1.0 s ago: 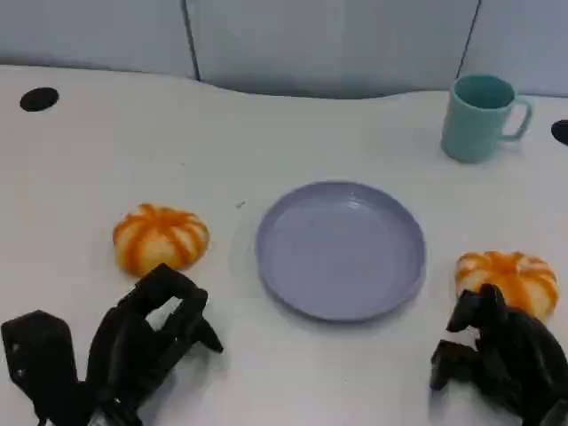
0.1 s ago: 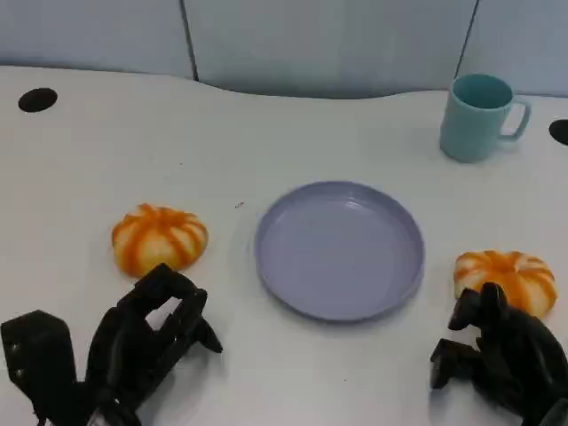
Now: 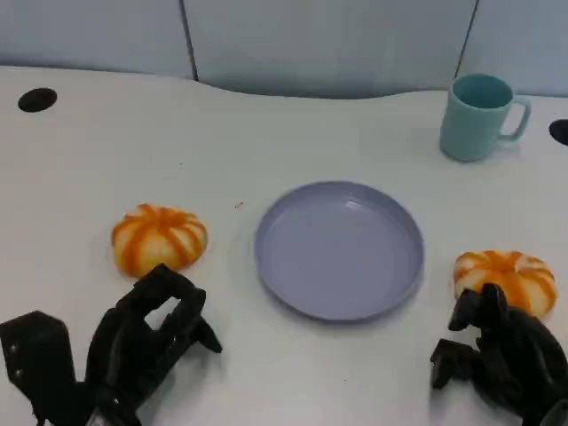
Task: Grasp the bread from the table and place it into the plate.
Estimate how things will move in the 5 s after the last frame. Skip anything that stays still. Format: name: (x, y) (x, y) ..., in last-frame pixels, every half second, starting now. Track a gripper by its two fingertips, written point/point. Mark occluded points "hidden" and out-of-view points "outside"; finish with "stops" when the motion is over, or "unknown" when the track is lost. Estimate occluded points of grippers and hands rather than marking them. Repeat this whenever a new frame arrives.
orange-striped bread roll: (160, 240) (160, 240) (160, 240) (160, 240) (160, 240) (160, 240) (160, 240) (161, 243) (162, 237) (160, 195) (232, 165)
left gripper: (200, 294)/(194, 292) (200, 294)/(209, 272) (201, 287)/(209, 195) (187, 281)/(196, 197) (173, 274)/(183, 199) (163, 270)/(177, 205) (162, 269)/(184, 217) (159, 272)/(183, 225) (157, 268)/(181, 222) (155, 233)/(174, 179) (229, 207)/(242, 149)
right gripper: (491, 287)/(453, 328) (491, 288)/(453, 329) (489, 287)/(452, 328) (487, 289)/(450, 331) (484, 291)/(448, 334) (486, 296)/(450, 339) (493, 304)/(457, 349) (495, 314)/(459, 359) (495, 319)/(458, 363) (487, 302)/(450, 344) (487, 298)/(451, 340)

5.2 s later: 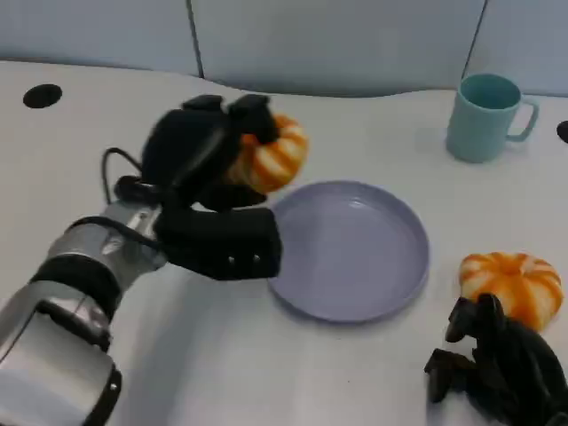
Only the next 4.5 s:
orange-striped bread roll: (261, 154) (319, 191) (334, 227) (346, 239) (348, 248) stops
left gripper: (258, 196)/(270, 138) (302, 226)/(332, 174) (318, 260)/(349, 215) (323, 262)/(367, 204) (325, 251)/(363, 174) (313, 244)/(325, 171) (275, 258)/(254, 201) (200, 287)/(219, 276) (200, 292)/(205, 286) (201, 296)/(194, 294)
right gripper: (487, 296)/(451, 338) (490, 299)/(452, 342) (488, 302)/(452, 346) (487, 305)/(450, 348) (487, 306)/(449, 349) (486, 307)/(448, 350) (485, 308)/(448, 351) (484, 308)/(447, 351) (489, 304)/(452, 346) (493, 300)/(456, 342)

